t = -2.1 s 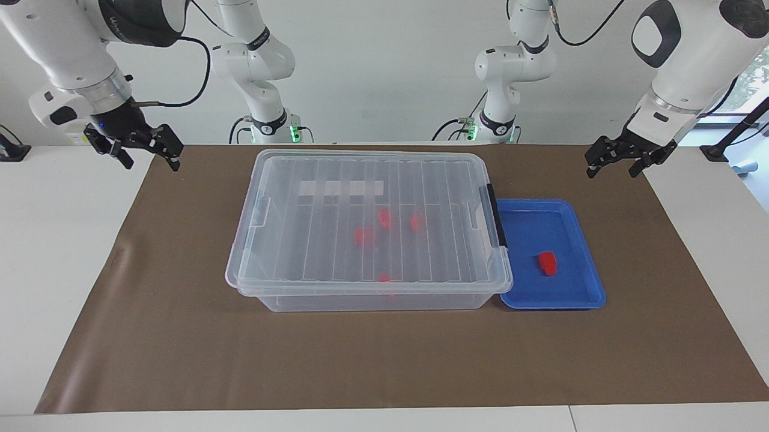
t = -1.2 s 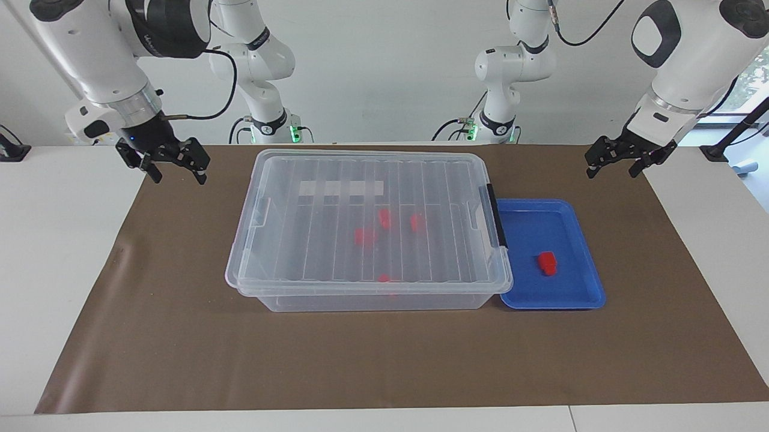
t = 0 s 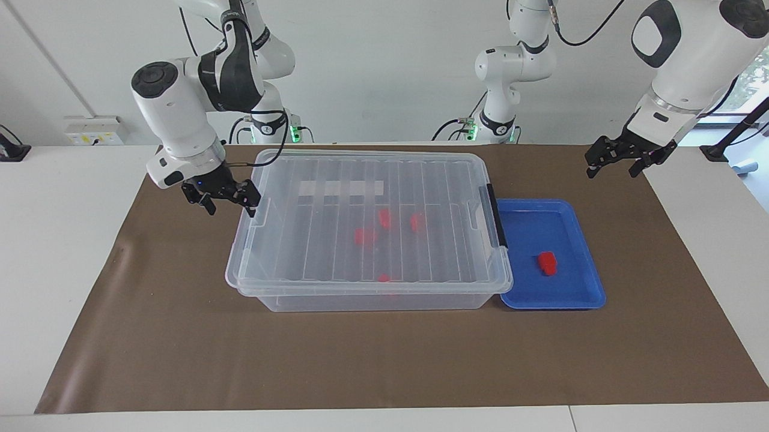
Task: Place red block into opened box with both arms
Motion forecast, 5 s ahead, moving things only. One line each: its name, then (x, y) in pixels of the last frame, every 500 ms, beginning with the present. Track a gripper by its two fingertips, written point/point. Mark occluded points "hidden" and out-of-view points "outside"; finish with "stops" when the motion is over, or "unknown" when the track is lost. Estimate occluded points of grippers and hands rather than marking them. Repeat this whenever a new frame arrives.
clear plastic lid: (370, 220) (369, 220) (345, 220) (318, 220) (295, 219) (286, 218) (280, 218) stops
red block: (548, 263) (548, 263) (548, 263) (548, 263) (548, 263) (548, 263) (548, 261) (553, 250) (545, 229) (490, 211) (460, 218)
robot's left gripper: (594, 174)/(635, 173) (594, 174)/(635, 173) (596, 176)/(637, 175) (577, 204)/(616, 204) (549, 243)/(584, 244) (538, 260)/(571, 259) (536, 263)/(550, 261) (546, 249)/(558, 247) (550, 223)/(563, 222) (479, 208)/(493, 208) (438, 232)/(451, 232)
robot's right gripper: (216, 213)/(252, 216) (215, 217)/(250, 219) (185, 219)/(222, 219) (163, 219)/(201, 218) (145, 218)/(183, 216) (136, 216)/(174, 214) (131, 215)/(169, 212) (127, 214)/(165, 212) (110, 183)/(154, 178) (115, 155)/(160, 150) (130, 157)/(175, 153)

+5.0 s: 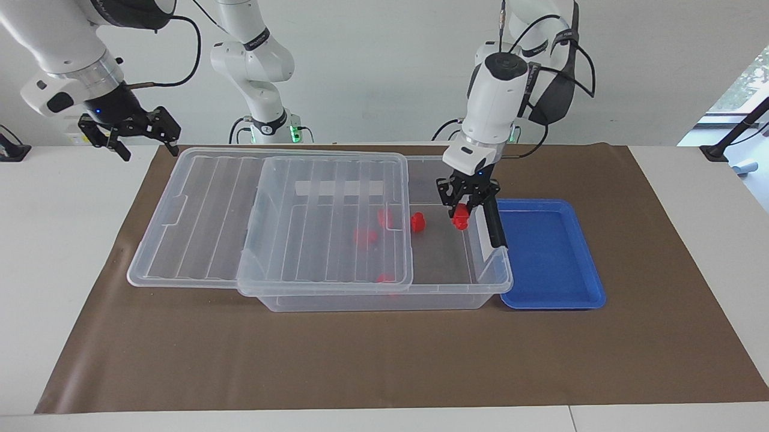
clear plastic lid: (276, 218) (276, 218) (276, 218) (276, 218) (276, 218) (282, 218) (310, 219) (344, 220) (361, 220) (370, 220) (370, 220)
red block: (460, 217) (443, 245) (444, 258) stops
robot's left gripper: (438, 232)/(451, 232) (434, 252)/(446, 252) (438, 258)/(450, 257) (431, 249)/(463, 245) (444, 215)/(479, 211) (506, 205)/(543, 201) (555, 192)/(593, 191) (581, 180)/(620, 179) (587, 176)/(627, 176) (580, 171)/(620, 172) (584, 166)/(624, 165)
robot's right gripper: (130, 157)/(175, 153) (131, 159)/(176, 155) (132, 173)/(147, 172) (122, 188)/(123, 188) (134, 210)/(134, 210) (151, 215)/(151, 214) (180, 219)/(180, 219) (216, 220)/(216, 220) (234, 219)/(234, 219) (240, 218)/(240, 218) (206, 185)/(209, 185)

